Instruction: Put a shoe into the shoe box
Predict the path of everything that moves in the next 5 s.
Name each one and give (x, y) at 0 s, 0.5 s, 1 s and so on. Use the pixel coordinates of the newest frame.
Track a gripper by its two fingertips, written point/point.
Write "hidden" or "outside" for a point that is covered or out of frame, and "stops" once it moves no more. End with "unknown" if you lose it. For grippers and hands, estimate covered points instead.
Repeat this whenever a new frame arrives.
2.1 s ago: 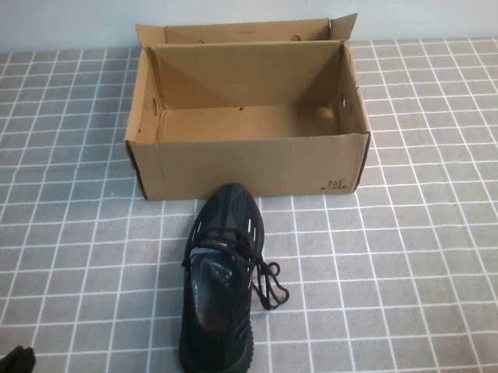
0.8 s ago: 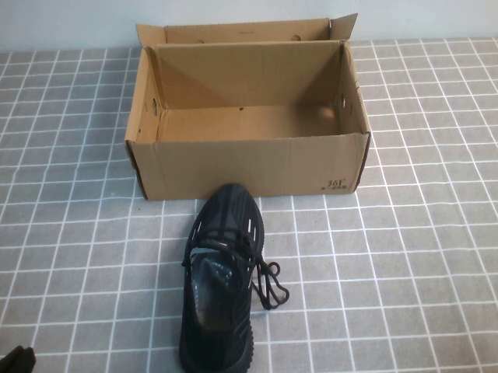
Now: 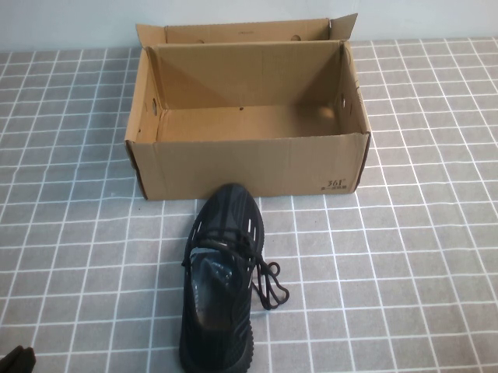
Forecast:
black sneaker: (222, 280) (222, 280) (222, 280) (222, 280) (222, 280) (222, 280) (222, 280) (224, 280) (235, 273) (255, 235) (267, 226)
robot's right gripper: outside outside outside (408, 229)/(408, 229) (241, 262)/(248, 251) (206, 266)/(223, 236) (212, 252)/(224, 228) (210, 248)/(215, 239) (227, 234)/(227, 234) (265, 158)/(266, 157) (271, 154)/(271, 153)

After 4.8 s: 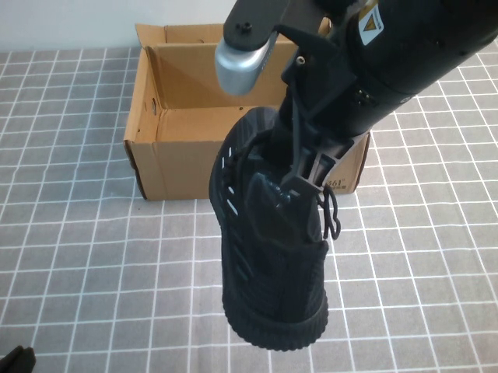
black sneaker: (270, 228) (262, 221) (242, 206) (239, 161) (239, 122) (249, 112) (259, 101) (268, 94) (279, 90) (288, 89) (290, 90)
robot's left gripper: (24, 357)/(24, 357) (3, 321)/(3, 321) outside (47, 167)/(47, 167) (164, 77)/(165, 77) (204, 80)/(244, 115) (234, 84)/(276, 115) (233, 80)/(268, 113) (240, 100)/(262, 125) (242, 110)/(263, 134) (236, 121)/(254, 142)
robot's right gripper: (271, 154)/(271, 153) (265, 147)/(266, 146) (253, 131)/(254, 131) (228, 105)/(229, 105) (251, 52)/(252, 51) (266, 37)/(267, 37) (263, 34)/(264, 34) (263, 35)/(264, 35) (266, 46)/(266, 45) stops

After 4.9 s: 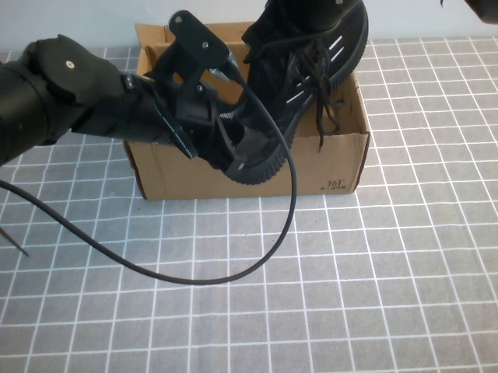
black sneaker: (289, 89) (293, 92) (296, 96) (303, 99) (298, 72) (277, 67) (255, 63) (256, 63) (249, 60) (244, 68) (248, 84)
robot's left gripper: (238, 118)/(258, 142) (238, 123)/(242, 128) (235, 119)/(239, 124) (242, 104)/(245, 108) (210, 36)/(213, 41) (185, 32)/(187, 36) (199, 55)/(200, 58) (201, 61)/(202, 64) (196, 39)/(197, 42) (186, 42)/(187, 45) (195, 59)/(196, 61)
robot's right gripper: (268, 49)/(269, 48) (265, 49)/(265, 49) (257, 42)/(269, 35) (269, 2)/outside outside outside outside outside (444, 12)/(444, 12) stops

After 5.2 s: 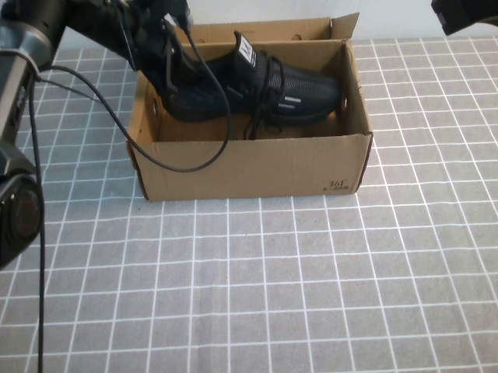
black sneaker: (251, 90) (254, 98) (254, 107) (256, 109) (258, 109) stops
robot's left gripper: (198, 71)/(199, 74) (203, 81)/(204, 83) (205, 88)/(206, 91) (207, 93)/(208, 95) (207, 93)/(209, 97) (201, 63)/(213, 84) (168, 13)/(178, 21) outside outside outside outside
robot's right gripper: (444, 11)/(444, 11) (443, 12)/(443, 12) (429, 18)/(429, 18) (417, 30)/(417, 30) (410, 76)/(411, 76) (410, 79)/(410, 79) (421, 73)/(421, 73) (439, 59)/(439, 59) outside outside outside

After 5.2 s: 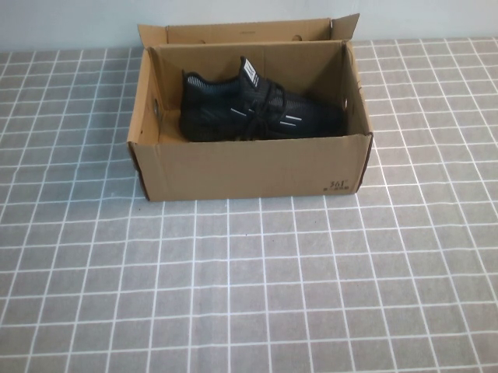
robot's left gripper: outside (20, 340)/(20, 340) (23, 343)/(23, 343) (23, 343)/(23, 343) (23, 343)/(23, 343) (23, 343)/(23, 343) (23, 343)/(23, 343) (23, 343)/(23, 343) (16, 350)/(16, 350) (16, 356)/(16, 356) (16, 356)/(16, 356)

